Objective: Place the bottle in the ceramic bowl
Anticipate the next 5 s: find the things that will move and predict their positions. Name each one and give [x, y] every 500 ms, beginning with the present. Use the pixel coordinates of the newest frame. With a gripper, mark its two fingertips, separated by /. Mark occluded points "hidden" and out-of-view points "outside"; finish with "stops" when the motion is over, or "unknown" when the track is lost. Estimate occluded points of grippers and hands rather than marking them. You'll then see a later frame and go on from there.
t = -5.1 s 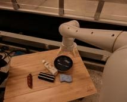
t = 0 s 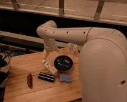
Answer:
robot's right gripper: [46, 59]/[59, 53] [45, 59]/[58, 53] [44, 59]/[57, 53] [43, 59]/[55, 52] [43, 60]/[55, 53] [42, 61]/[53, 53] [42, 62]/[53, 54] [42, 63]/[53, 54] [42, 63]/[52, 55] [43, 64]/[52, 56] [43, 66]/[52, 57]

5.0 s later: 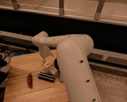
small white bottle: [50, 68] [51, 68] [51, 68] [52, 68] [52, 67] [53, 67] [53, 67] [54, 67] [54, 67] stops
black ceramic bowl: [63, 63] [64, 63] [64, 63] [64, 63] [65, 63] [65, 63] [65, 62] [65, 62] stops
robot's right gripper: [43, 66]/[52, 57] [43, 65]/[53, 58] [42, 65]/[51, 58] [41, 67]/[50, 60] [41, 68]/[49, 61] [42, 68]/[48, 64] [45, 66]/[46, 65] [46, 65]/[47, 65] [47, 65]/[48, 64] [48, 64]/[49, 63] [49, 63]/[50, 62]

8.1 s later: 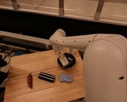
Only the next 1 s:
small white bottle: [63, 58] [67, 55] [68, 56]
robot's right gripper: [57, 53]/[59, 51] [62, 48]/[63, 48] [66, 50]/[66, 50]

